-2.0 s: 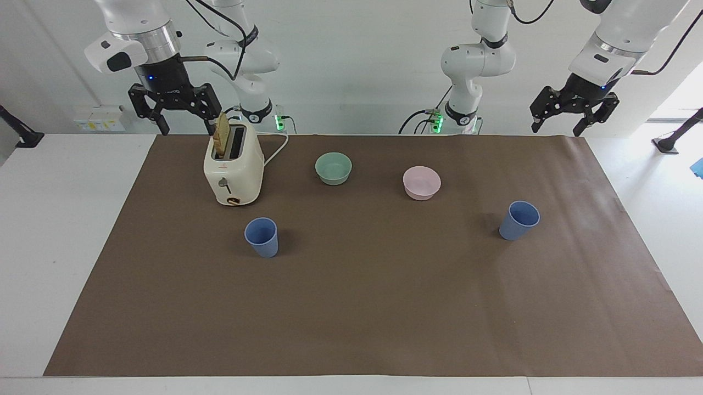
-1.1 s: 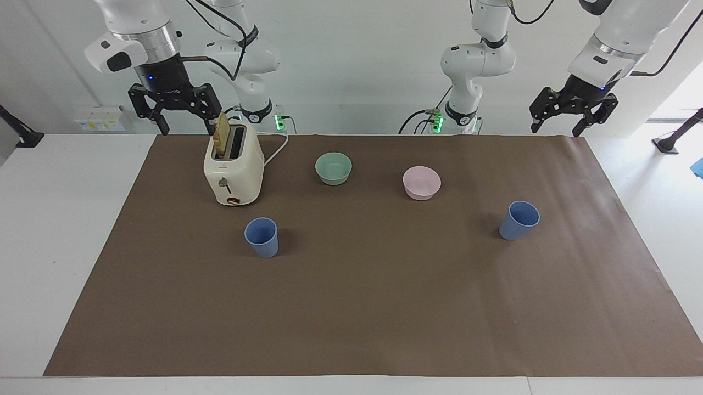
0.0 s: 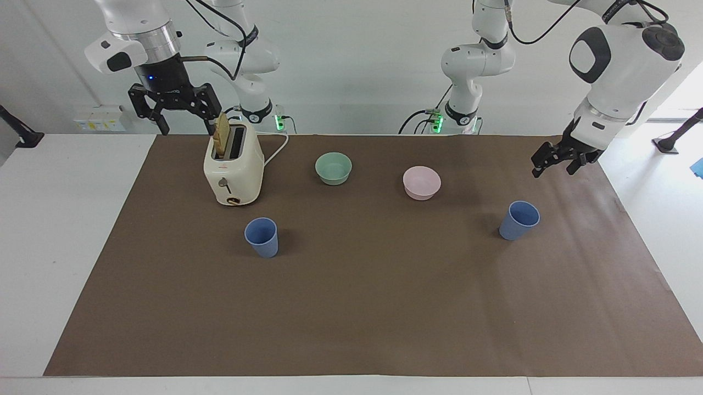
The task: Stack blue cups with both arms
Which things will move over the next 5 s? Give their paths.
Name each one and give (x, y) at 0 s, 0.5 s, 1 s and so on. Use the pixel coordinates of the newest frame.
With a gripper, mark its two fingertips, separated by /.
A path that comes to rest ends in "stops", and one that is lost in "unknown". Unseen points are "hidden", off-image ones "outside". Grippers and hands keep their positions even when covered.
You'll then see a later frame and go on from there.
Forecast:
blue cup: (520, 221) (520, 221) (520, 221) (522, 220) (522, 217) (465, 212) (398, 219) (384, 228) (377, 228) stops
robot's left gripper: (538, 175)/(570, 172) (534, 207)/(561, 199) (525, 218)/(550, 210) (530, 217)/(535, 215) (547, 208)/(548, 208) (479, 204)/(480, 204) (403, 216)/(404, 216) (394, 224)/(395, 223) (387, 224)/(390, 223) (391, 230)/(411, 224) (448, 219)/(478, 210)
robot's right gripper: (168, 133)/(211, 133) (168, 133)/(211, 133) (168, 133)/(211, 133) (168, 133)/(211, 133) (168, 133)/(211, 133) (168, 133)/(211, 133) (168, 133)/(211, 133) (168, 133)/(211, 133) (168, 133)/(211, 133) (168, 133)/(211, 133) (179, 158)/(220, 158)

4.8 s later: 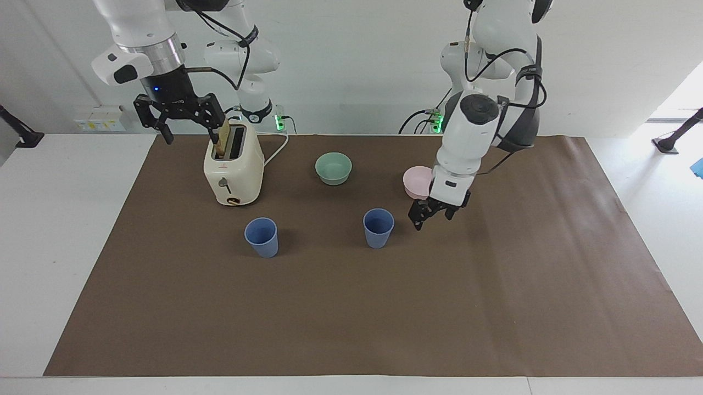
blue cup: (261, 237) (261, 237) (261, 237) (261, 237) (261, 238) (265, 241) (275, 232) (317, 215) (360, 199) (381, 192) (379, 201)
robot's left gripper: (420, 228)/(449, 219) (473, 205)/(505, 200) (499, 183)/(535, 182) (530, 150)/(569, 150) (536, 137)/(575, 137) (538, 136)/(578, 136) stops
robot's right gripper: (173, 142)/(215, 142) (191, 183)/(230, 183) (221, 228)/(255, 226) (227, 239)/(260, 238) (236, 243)/(255, 240) (250, 242)/(252, 242) (259, 234)/(261, 234) (299, 213)/(301, 213) (343, 197)/(345, 197) (364, 191)/(366, 191) (363, 201)/(365, 201)

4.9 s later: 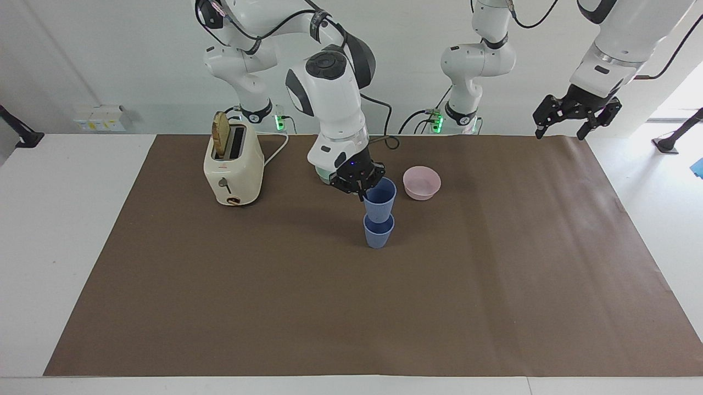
blue cup: (379, 200) (378, 206) (378, 209) (380, 215) (379, 221) stops
robot's right gripper: (362, 200)/(364, 199) (362, 207)/(364, 206) (361, 208)/(363, 208) (364, 215)/(366, 214) (361, 218)/(367, 217) (345, 220)/(375, 214) (313, 218)/(348, 215) (264, 201)/(302, 200) (227, 177)/(267, 178) (181, 167)/(224, 168) (180, 161)/(223, 162)

